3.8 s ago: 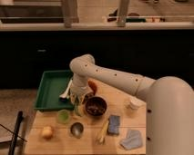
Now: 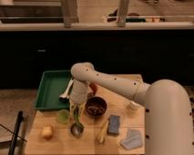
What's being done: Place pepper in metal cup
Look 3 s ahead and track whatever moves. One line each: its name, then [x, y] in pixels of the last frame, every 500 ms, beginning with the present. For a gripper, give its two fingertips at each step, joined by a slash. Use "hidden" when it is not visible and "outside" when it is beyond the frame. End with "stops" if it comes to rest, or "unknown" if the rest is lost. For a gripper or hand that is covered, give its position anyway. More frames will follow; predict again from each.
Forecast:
green pepper: [77, 117] [77, 121] [76, 124] [77, 130] [78, 134] stops
robot's right gripper: [75, 117]/[74, 117] [75, 121]/[74, 121] [75, 125]/[73, 125] [75, 132]/[74, 132] [76, 135]/[75, 135] [82, 137]/[68, 137] [88, 135]/[62, 136]

